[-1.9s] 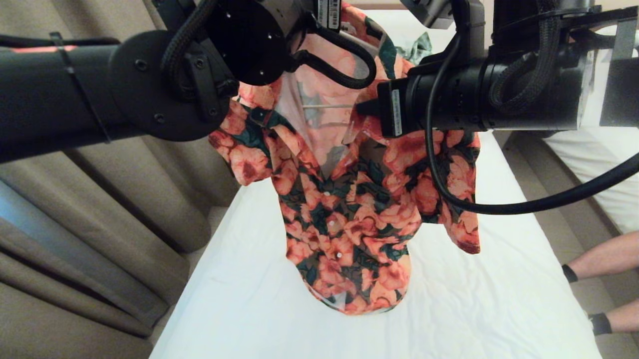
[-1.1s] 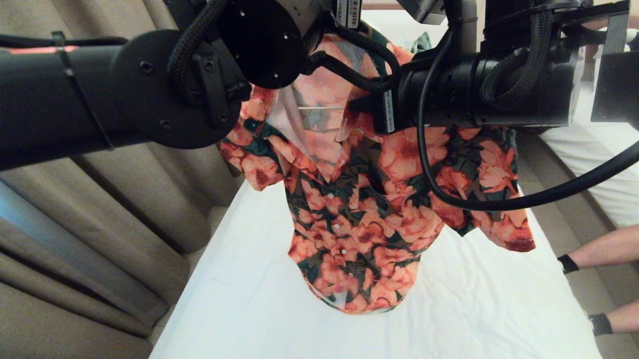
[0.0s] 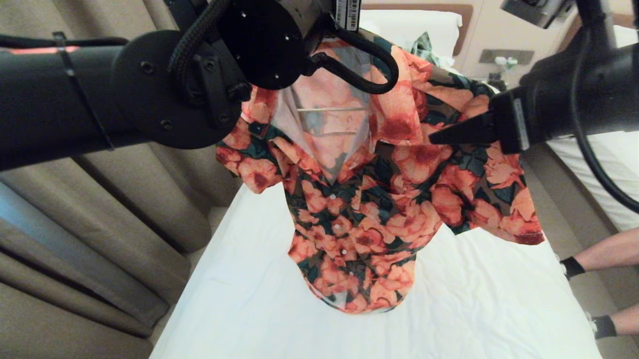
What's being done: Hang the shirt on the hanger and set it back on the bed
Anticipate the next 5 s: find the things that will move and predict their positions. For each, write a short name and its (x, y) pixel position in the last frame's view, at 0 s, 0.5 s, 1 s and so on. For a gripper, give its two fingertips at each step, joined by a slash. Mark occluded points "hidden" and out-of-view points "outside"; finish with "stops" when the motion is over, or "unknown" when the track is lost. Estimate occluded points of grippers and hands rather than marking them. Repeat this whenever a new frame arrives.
orange floral shirt: (366, 168) (365, 168) (351, 167) (337, 164) (324, 163) (323, 163) (323, 163) (327, 162) (334, 160) (313, 155) (313, 155)
thin cream wire hanger: (329, 80) (329, 82) (315, 81) (300, 80) (286, 79) (285, 78) (285, 78) (283, 77) (283, 76) (278, 74) (277, 73)
robot's left gripper: outside outside outside/(307, 1) (279, 1)/(283, 2) outside outside outside outside outside stops
robot's right gripper: (424, 132)/(458, 118) (541, 85)/(566, 76) (568, 108)/(569, 107) (529, 137)/(529, 137) (493, 154)/(508, 135) (426, 163)/(448, 136) (415, 149)/(420, 144) (441, 149)/(441, 148) (466, 142)/(466, 141) (459, 145)/(476, 131) (490, 123)/(504, 115)

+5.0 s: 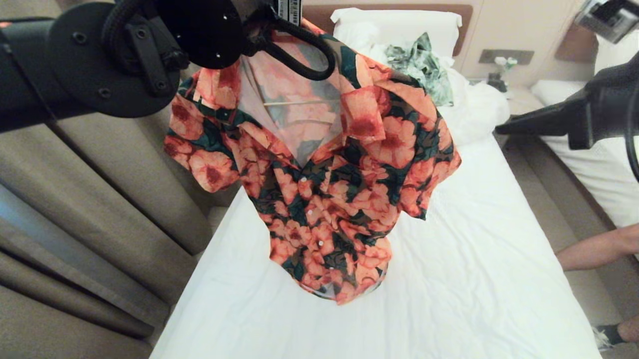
thin cream wire hanger: (277, 73) (277, 72) (281, 72) (283, 73) (282, 72) (274, 69) (272, 68) (270, 66) (269, 66) (267, 74) (268, 101)
robot's left gripper: outside outside outside outside outside outside outside outside outside outside (261, 26)/(265, 27)
robot's right gripper: (490, 123)/(504, 115) (518, 111)/(518, 111) (556, 74)/(556, 74) (590, 58)/(589, 59) (588, 60)/(588, 61) (524, 70)/(524, 70) (391, 88)/(403, 89) (334, 99)/(373, 89) (308, 108)/(339, 98) (343, 90)/(344, 90) (418, 72)/(420, 72)

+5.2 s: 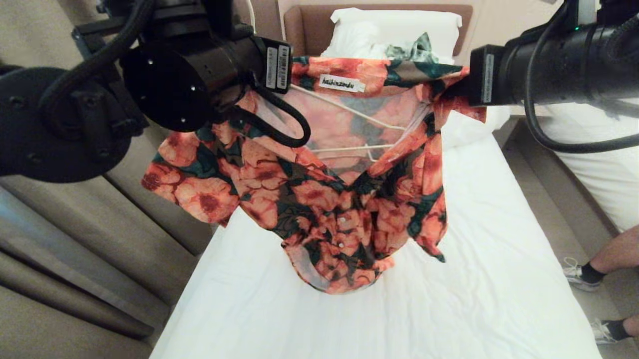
orange floral shirt: (318, 165) (327, 181) (336, 197) (336, 242) (337, 281) (340, 297) (338, 294) stops
thin cream wire hanger: (270, 115) (283, 137) (297, 160) (329, 201) (362, 239) (389, 265) (395, 272) (401, 280) (376, 298) (358, 308) (348, 319)
robot's left gripper: (258, 45)/(263, 46) (260, 71)/(264, 72) (281, 95)/(285, 96) (327, 137)/(331, 138) (351, 186)/(355, 187) (372, 218)/(375, 218) (361, 220)/(363, 221) (378, 236)/(381, 236) (362, 251)/(365, 251) (349, 263)/(352, 264) (331, 256)/(355, 259)
robot's right gripper: (438, 83)/(439, 83) (457, 136)/(459, 136) (442, 167)/(465, 165) (474, 216)/(510, 205) (508, 195)/(515, 194) (524, 182)/(524, 182) (530, 198)/(531, 198) (536, 200)/(537, 200) (544, 196)/(544, 196) stops

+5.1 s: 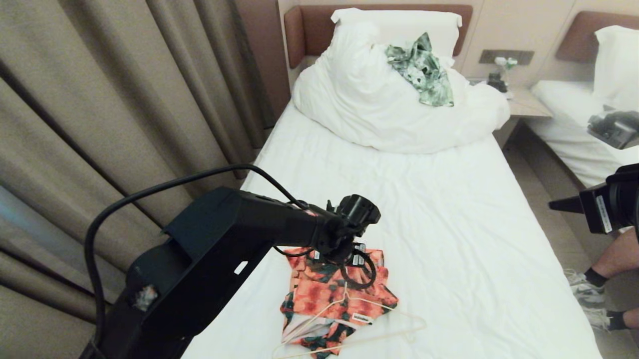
robot's left gripper: (328, 255)/(354, 259) (322, 253)/(323, 253) (268, 232)/(269, 232) (145, 183)/(147, 183) outside outside outside outside outside outside outside
robot's right gripper: (541, 199)/(542, 199) (529, 215)/(530, 214) (530, 225)/(530, 225) (581, 241)/(582, 241) outside outside outside outside outside stops

